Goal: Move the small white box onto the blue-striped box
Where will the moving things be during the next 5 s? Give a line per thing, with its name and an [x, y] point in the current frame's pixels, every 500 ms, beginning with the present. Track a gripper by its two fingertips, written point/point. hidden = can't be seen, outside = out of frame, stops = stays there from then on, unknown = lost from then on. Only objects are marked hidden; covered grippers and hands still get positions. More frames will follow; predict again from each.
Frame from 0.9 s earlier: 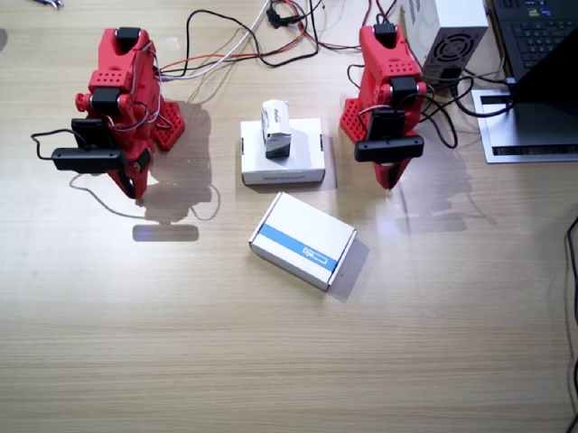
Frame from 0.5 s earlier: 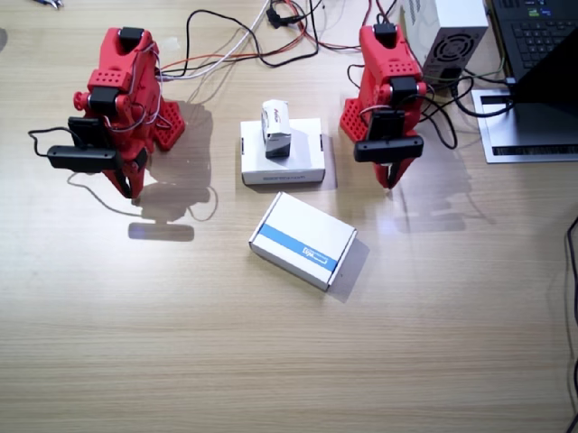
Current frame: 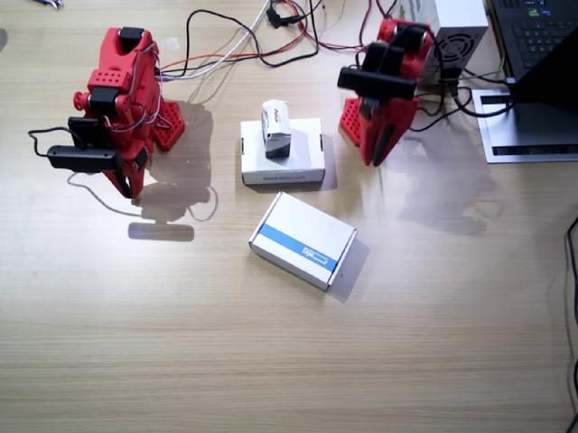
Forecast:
small white box: [276, 129] [276, 129] [276, 130] [276, 132] [278, 134] [281, 138] [289, 156] [303, 196] [315, 228] stops
robot's left gripper: [373, 170]/[371, 170] [309, 139]/[273, 145] [299, 125]/[259, 136] [295, 146]/[258, 160] [289, 148]/[261, 159] [290, 144]/[268, 153] [299, 166]/[277, 177] [325, 216]/[311, 229] [333, 229]/[315, 251] [335, 208]/[316, 226] [329, 220]/[329, 220]

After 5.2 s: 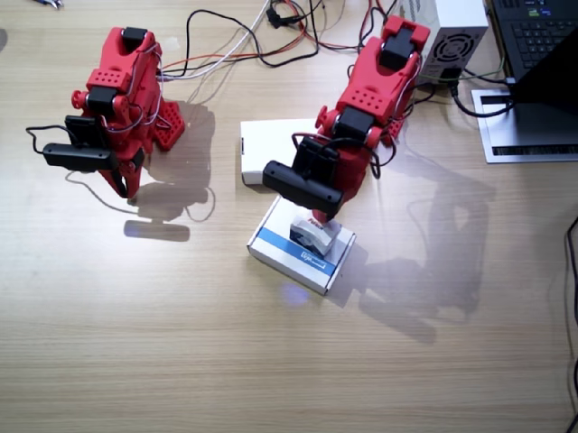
robot's left gripper: [326, 226]/[325, 226] [382, 170]/[382, 170] [377, 197]/[377, 197] [382, 191]/[382, 191] stops

